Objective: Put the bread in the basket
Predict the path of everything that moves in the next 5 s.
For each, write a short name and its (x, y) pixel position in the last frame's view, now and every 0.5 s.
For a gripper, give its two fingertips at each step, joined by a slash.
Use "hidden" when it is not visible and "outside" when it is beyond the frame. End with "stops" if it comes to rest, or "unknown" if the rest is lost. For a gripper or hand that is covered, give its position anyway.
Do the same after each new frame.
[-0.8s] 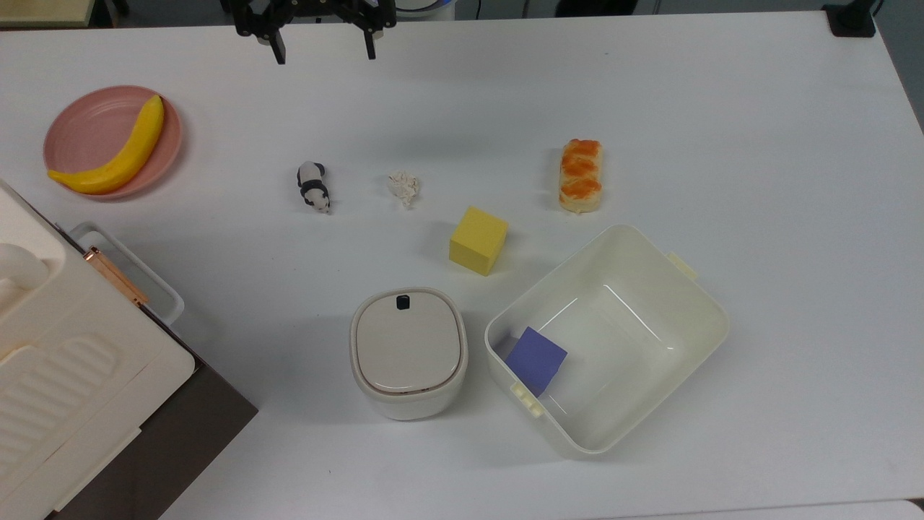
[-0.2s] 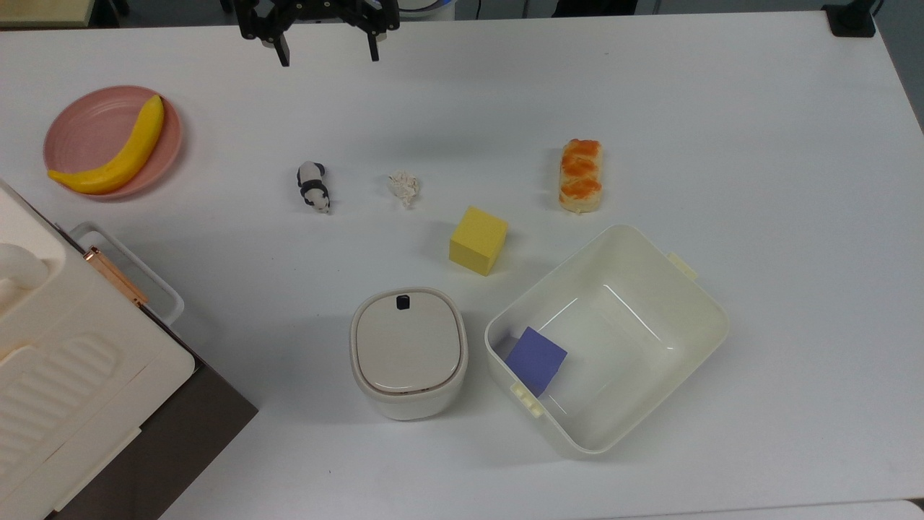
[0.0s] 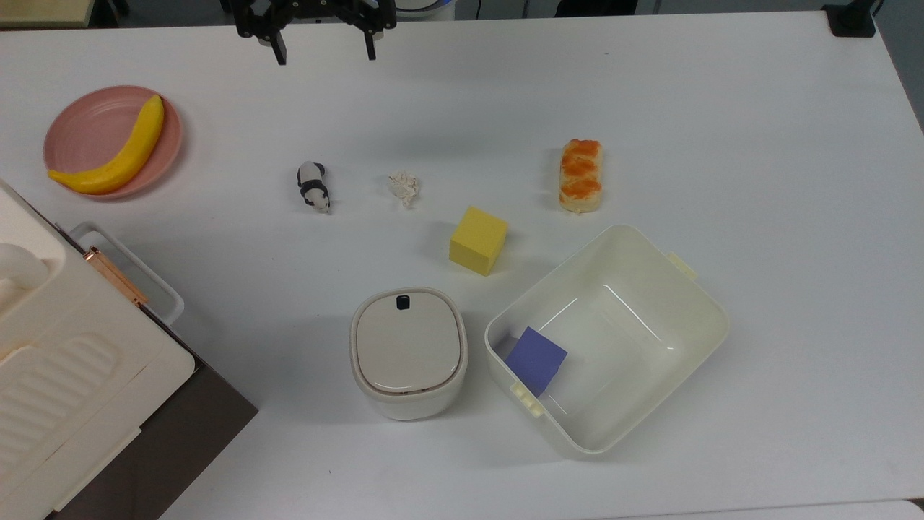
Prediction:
bread roll: (580, 176) (580, 176) (580, 176) (580, 176) (580, 176) (580, 176) (580, 176) (574, 174) (565, 171) (573, 167) (562, 183)
gripper: (287, 59)/(368, 55) (286, 61)/(368, 57) (291, 71)/(372, 66) (317, 84)/(396, 78) (331, 97)/(408, 89) (445, 106)/(515, 93) (552, 146)/(611, 136) (567, 174)/(620, 170) (547, 187)/(583, 185) (561, 185)/(573, 185) (552, 192)/(560, 192)

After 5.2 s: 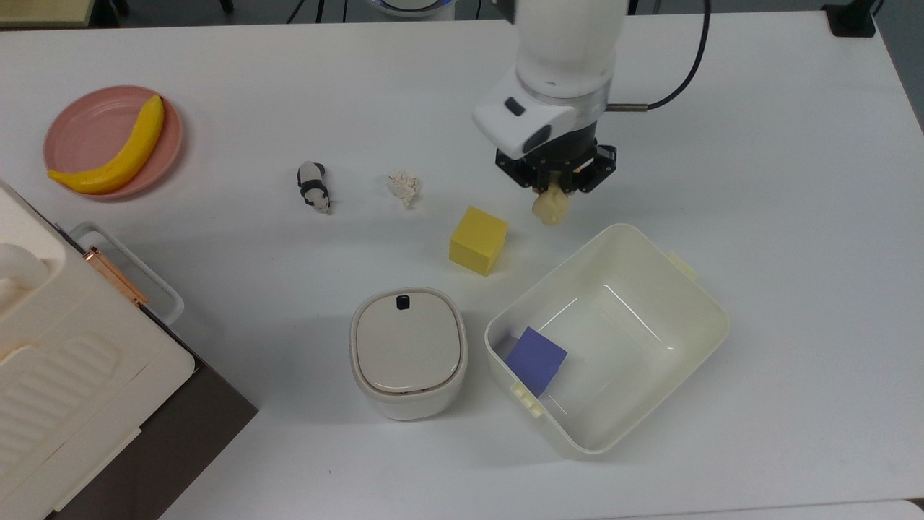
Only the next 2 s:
bread roll: (554, 191) (553, 235) (541, 334) (564, 384) (575, 402)
blue cube: (534, 361) (534, 361) (536, 364) (546, 351) (550, 345)
gripper: (546, 199)/(555, 200) (534, 248)/(545, 252) (510, 250)/(566, 282) (495, 224)/(564, 250) (442, 145)/(517, 149)

